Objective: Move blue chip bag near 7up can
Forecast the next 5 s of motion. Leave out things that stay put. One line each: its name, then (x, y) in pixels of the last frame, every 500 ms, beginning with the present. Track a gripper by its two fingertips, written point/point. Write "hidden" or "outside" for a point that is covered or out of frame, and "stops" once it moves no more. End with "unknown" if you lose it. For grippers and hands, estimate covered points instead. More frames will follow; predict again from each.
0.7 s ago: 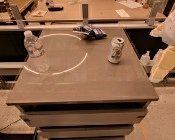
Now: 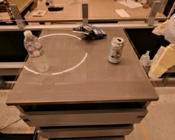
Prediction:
robot gripper with yellow fingers: (151, 76)/(153, 31) (153, 66)/(162, 26) (151, 58)/(164, 23) (147, 51)/(164, 22) (145, 49)/(163, 21) (139, 45)/(156, 21) (133, 40)/(148, 20) (127, 37)/(144, 18) (120, 35)/(138, 18) (114, 35)/(132, 19) (110, 36)/(128, 20)

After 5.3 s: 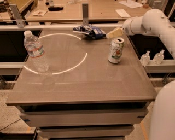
blue chip bag: (91, 32) (91, 32) (91, 32) (91, 32) (91, 32) (91, 32) (90, 32) (89, 32) (86, 32) (88, 30) (91, 28)
robot gripper with yellow fingers: (107, 36)/(125, 21) (103, 37)/(119, 22) (100, 38)/(115, 23) (96, 40)/(111, 25) (92, 42)/(106, 27) (90, 42)/(103, 28) (88, 42)/(101, 28) (88, 40)/(97, 29) (89, 39)/(93, 33) (93, 37)/(96, 31) (97, 34)/(100, 29)

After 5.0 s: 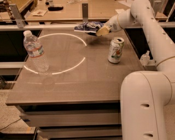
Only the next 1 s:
blue chip bag: (91, 28) (98, 30) (104, 32)
robot gripper with yellow fingers: (97, 34)/(100, 29) (105, 36)/(107, 30) (113, 37)/(114, 30)

